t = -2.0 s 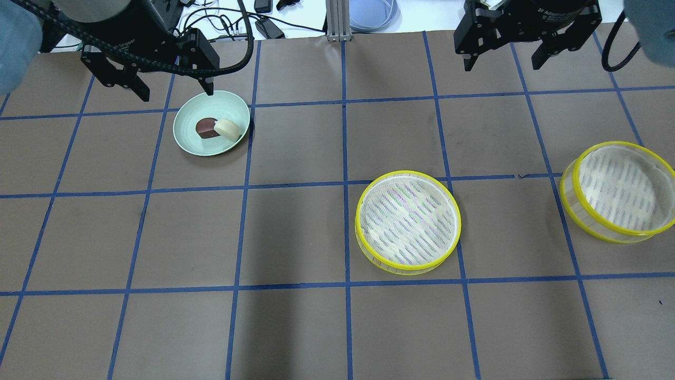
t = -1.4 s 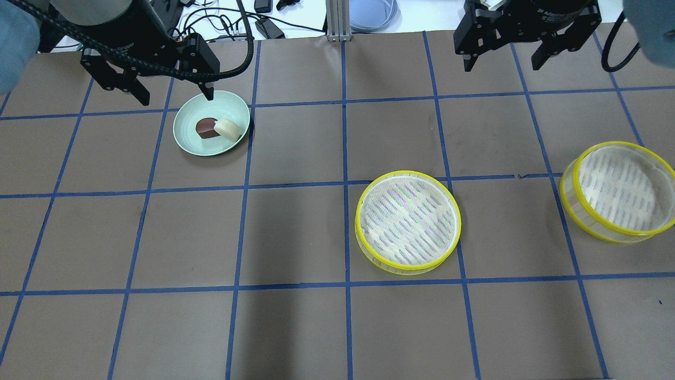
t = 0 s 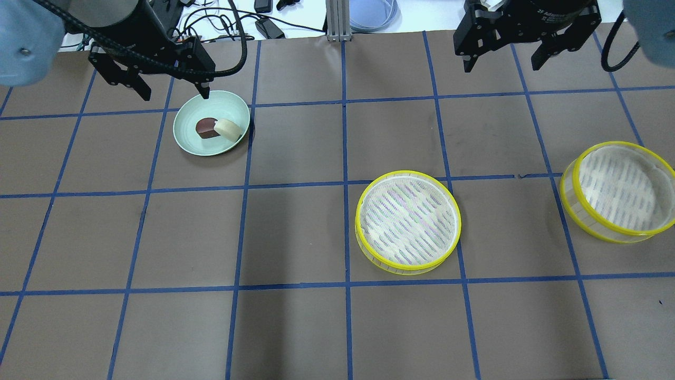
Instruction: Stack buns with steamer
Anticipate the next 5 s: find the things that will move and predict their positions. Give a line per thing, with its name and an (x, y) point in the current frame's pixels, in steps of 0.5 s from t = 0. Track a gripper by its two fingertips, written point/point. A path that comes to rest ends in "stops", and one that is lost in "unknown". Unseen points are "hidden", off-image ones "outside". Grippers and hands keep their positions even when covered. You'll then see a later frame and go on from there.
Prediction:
white bun: (227, 129) (227, 129) (227, 129) (227, 129) (227, 129) (227, 129) (243, 129) (265, 129) (287, 130) (331, 153) (387, 189)
yellow-rimmed steamer tray: (619, 192) (619, 192) (619, 192) (619, 192) (619, 192) (619, 192) (623, 187) (628, 180) (633, 173) (628, 164) (616, 154)
robot's left gripper: (153, 97)/(207, 95) (180, 107)/(222, 106) (202, 125)/(238, 123) (211, 134)/(246, 132) (214, 134)/(247, 132) (221, 134)/(241, 134) (227, 130)/(231, 131) (224, 124)/(228, 124) (256, 120)/(260, 120) (345, 151)/(349, 151) (388, 186)/(392, 185)
robot's right gripper: (467, 67)/(528, 66) (467, 67)/(528, 66) (499, 65)/(557, 59) (603, 76)/(649, 62) (649, 116)/outside (639, 166)/(671, 156) (639, 180)/(667, 172) (653, 179)/(656, 178) (670, 166)/(673, 165) outside (671, 143)/(674, 142)

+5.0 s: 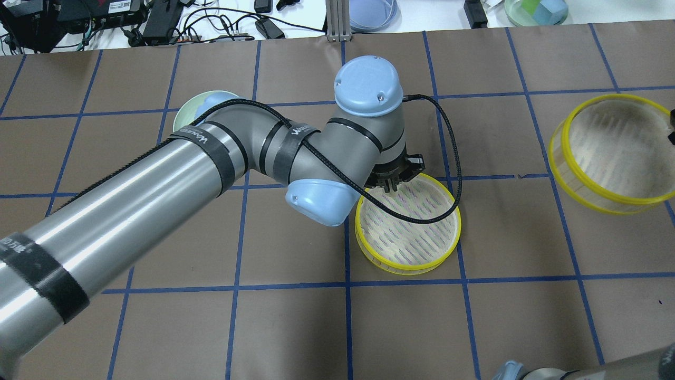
white bun: (389, 190) hidden (376, 224) hidden hidden hidden hidden hidden hidden hidden hidden
brown bun: hidden (208, 128) hidden hidden (208, 128) (208, 128) (208, 128) (207, 126) (205, 119) (202, 110) (204, 89)
yellow-rimmed steamer tray: (616, 154) (599, 149) (567, 142) (501, 164) (435, 186) (410, 201) (416, 203) (415, 208) (415, 211) stops
robot's left gripper: (388, 187)/(392, 186) (386, 197)/(410, 193) (356, 170)/(400, 165) (266, 130)/(308, 124) (211, 134)/(248, 131) (189, 121)/(224, 121) (194, 130)/(227, 130) (204, 138)/(224, 138) (210, 134)/(213, 134) (203, 119)/(206, 119) (199, 100)/(201, 101)
robot's right gripper: (670, 142)/(673, 142) (649, 139)/(653, 138) (597, 133)/(601, 133) (511, 157)/(515, 157) (456, 191)/(460, 191) (458, 193)/(461, 192) (465, 194)/(468, 194) (462, 199)/(466, 199) (461, 204)/(465, 203) (461, 206)/(464, 206) (452, 203)/(477, 198)

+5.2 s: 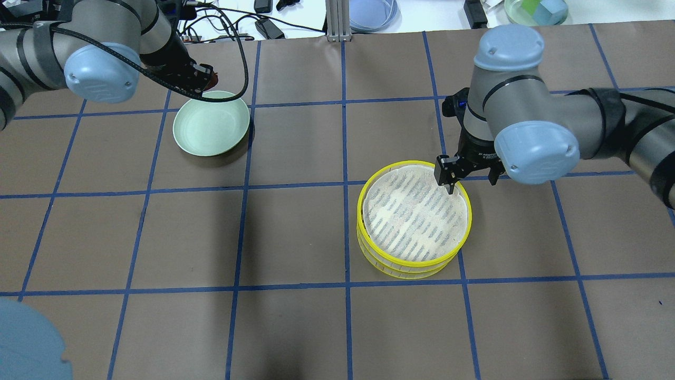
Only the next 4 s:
brown bun: (206, 79) (214, 77) hidden hidden (395, 214) (379, 224) stops
robot's left gripper: (199, 95)/(202, 96) (244, 108)/(246, 108) (338, 154)/(341, 153) (389, 193)/(392, 192) (395, 218)/(417, 214) (359, 191)/(401, 186) (272, 135)/(320, 129) (189, 104)/(242, 97) (159, 95)/(214, 88)
robot's right gripper: (448, 195)/(485, 187) (456, 137)/(505, 127) (470, 92)/(530, 85) (476, 85)/(539, 83) (476, 89)/(540, 88) stops

